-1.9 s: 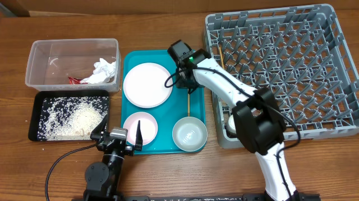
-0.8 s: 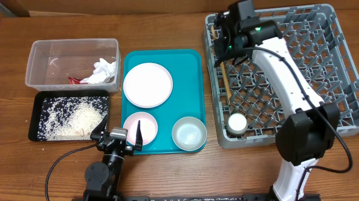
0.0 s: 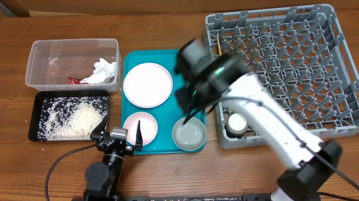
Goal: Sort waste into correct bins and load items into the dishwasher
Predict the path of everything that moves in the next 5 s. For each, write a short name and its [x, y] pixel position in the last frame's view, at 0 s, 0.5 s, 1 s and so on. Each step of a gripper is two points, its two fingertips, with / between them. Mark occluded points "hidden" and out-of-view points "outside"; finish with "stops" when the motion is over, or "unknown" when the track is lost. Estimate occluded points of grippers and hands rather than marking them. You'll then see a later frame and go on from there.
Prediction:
grey bowl: [190, 134] [190, 134] [188, 134] [182, 120] [205, 79] [257, 52] [262, 62] [250, 68] [243, 71] [238, 73] [243, 66]
robot's right gripper: [181, 104]/[196, 98] [187, 131]/[202, 124] [196, 124]/[203, 120] [199, 125]/[199, 125] [211, 63]/[211, 63] [280, 63]/[281, 63] [266, 72]/[267, 72] [253, 80]/[253, 80] [251, 82]/[251, 82] [251, 81]/[251, 82] [256, 76]/[256, 76]

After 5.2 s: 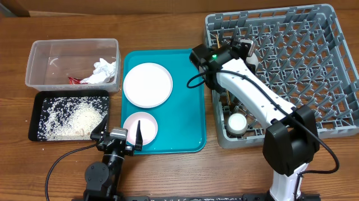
grey bowl: [245, 64] [236, 75] [229, 86] [229, 89] stops
pale pink plate: [148, 85] [148, 85] [148, 85] [148, 85] [148, 85] [148, 85] [149, 87] [158, 87] [217, 33] [258, 16] [268, 29]
robot's right gripper: [254, 73]/[254, 73] [248, 87]/[248, 87] [226, 95]/[244, 98] [165, 89]/[182, 89] [165, 94]/[177, 94] [165, 97]/[176, 97] [170, 91]/[176, 92] [184, 85]/[184, 85] [253, 40]/[253, 40] [282, 30]/[282, 30] [284, 34]/[284, 34]

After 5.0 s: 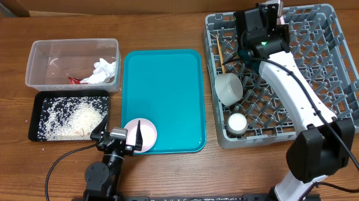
pale pink plate: [268, 29] hidden [259, 59] [259, 59] [259, 59] [259, 59] [259, 59] [259, 59] [259, 59] [260, 57] [260, 55]
small pink bowl: [140, 135] [140, 135] [140, 135] [142, 135] [150, 134] [156, 132] [161, 127] [177, 113] [235, 69] [265, 64] [278, 68]
robot's right gripper: [284, 34]/[284, 34] [253, 39]/[274, 36] [175, 97]/[191, 94] [155, 136]/[167, 133] [166, 135]/[166, 135] [175, 122]/[175, 122] [168, 126]/[173, 125] [194, 118]/[194, 118] [264, 64]/[264, 64] [286, 79]/[286, 79] [287, 83]/[287, 83]

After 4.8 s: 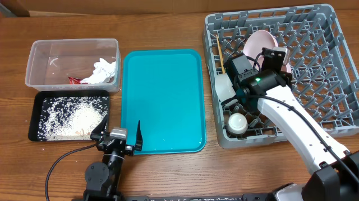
pale pink plate: [260, 56] [259, 54] [259, 54] [259, 53] [257, 46] [255, 38] [254, 33] stops
small pink bowl: [278, 68] hidden [263, 82] [260, 90] [269, 82] [280, 70] [284, 63] [279, 64] [274, 66] [268, 68] hidden
robot's right gripper: [290, 79]/[290, 79] [277, 62]/[278, 62] [285, 75]/[285, 75] [285, 96]/[285, 96] [280, 75]/[280, 76] [303, 76]/[303, 76] [296, 70]/[296, 70] [275, 73]/[275, 73] [277, 69]/[277, 69] [278, 68]/[278, 68] [267, 76]/[271, 74]

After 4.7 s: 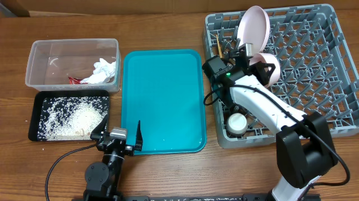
small pink bowl: [265, 69] hidden hidden hidden hidden [246, 86] stops
robot's right gripper: [274, 69]/[274, 69] [261, 82]/[269, 78] [252, 76]/[268, 72] [229, 75]/[251, 74] [192, 86]/[229, 82] [238, 82]/[279, 66] [242, 96]/[274, 85] [246, 125]/[274, 115] [240, 122]/[267, 111] stops

